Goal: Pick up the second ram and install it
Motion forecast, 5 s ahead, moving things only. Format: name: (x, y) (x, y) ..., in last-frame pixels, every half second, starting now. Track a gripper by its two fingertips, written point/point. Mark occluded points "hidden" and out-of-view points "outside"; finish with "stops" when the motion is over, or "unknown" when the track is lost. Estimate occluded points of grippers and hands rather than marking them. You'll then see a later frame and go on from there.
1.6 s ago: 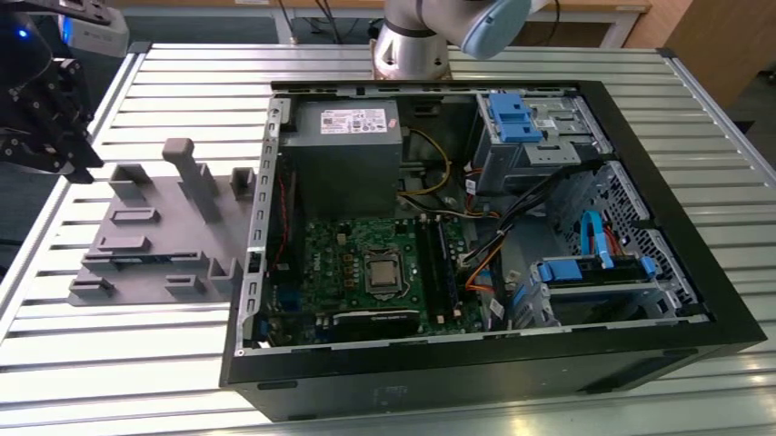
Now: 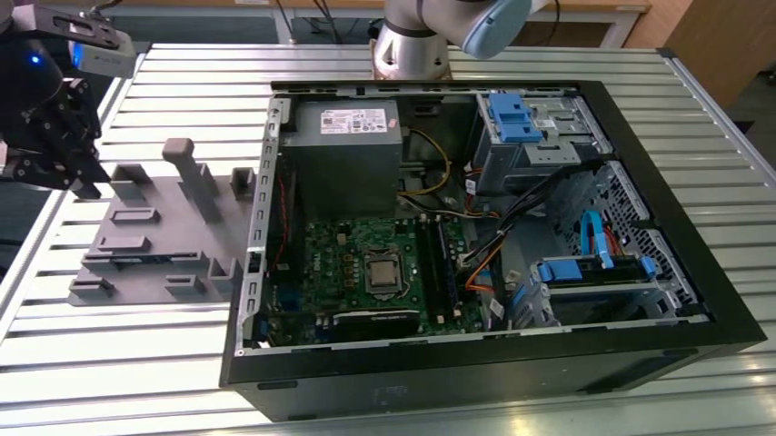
gripper: (104, 185)/(96, 200) (104, 186)/(96, 200) (105, 187)/(97, 202) (109, 188)/(98, 208) (112, 193)/(102, 213) (114, 202)/(104, 221) (116, 207)/(106, 227) (117, 209)/(107, 229) stops

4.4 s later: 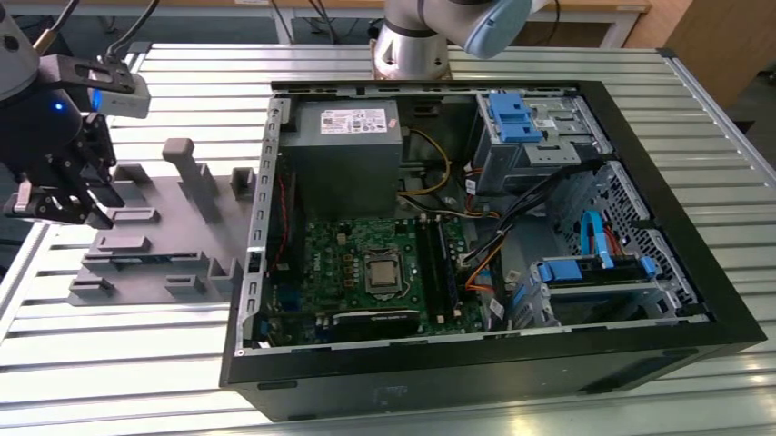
gripper: (118, 209)/(108, 229) (119, 211)/(110, 231) (122, 214)/(112, 234) (123, 217)/(114, 237) (125, 221)/(116, 241) (127, 224)/(118, 244) (128, 228)/(120, 247) (130, 231)/(122, 250) (132, 234)/(125, 253) stops

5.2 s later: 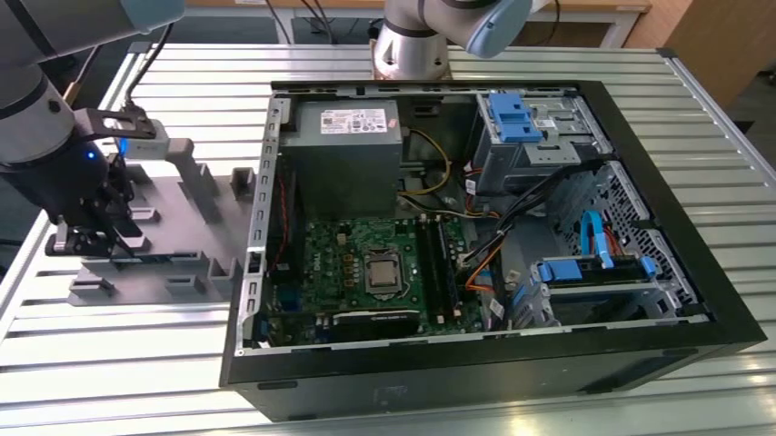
gripper: (136, 238)/(129, 257) (136, 239)/(129, 258) (138, 241)/(131, 260) (139, 244)/(132, 263) (141, 246)/(134, 266) (142, 249)/(136, 268) (144, 251)/(137, 270) (144, 255)/(139, 268) stops

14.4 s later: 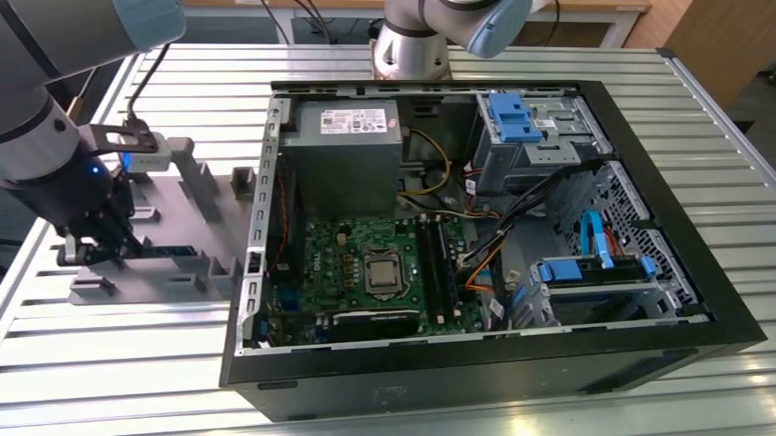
RAM stick: (139, 252) (138, 250) (137, 249) (135, 247) (134, 245) (133, 244) (131, 241) (129, 239) (128, 238) stops
gripper: (136, 253)/(135, 256) (136, 253)/(135, 255) (134, 251)/(133, 254) (133, 249)/(132, 252) (130, 247)/(129, 250) (128, 245)/(127, 247) (126, 243)/(125, 245) (125, 241)/(124, 244) (124, 240)/(123, 242) stops

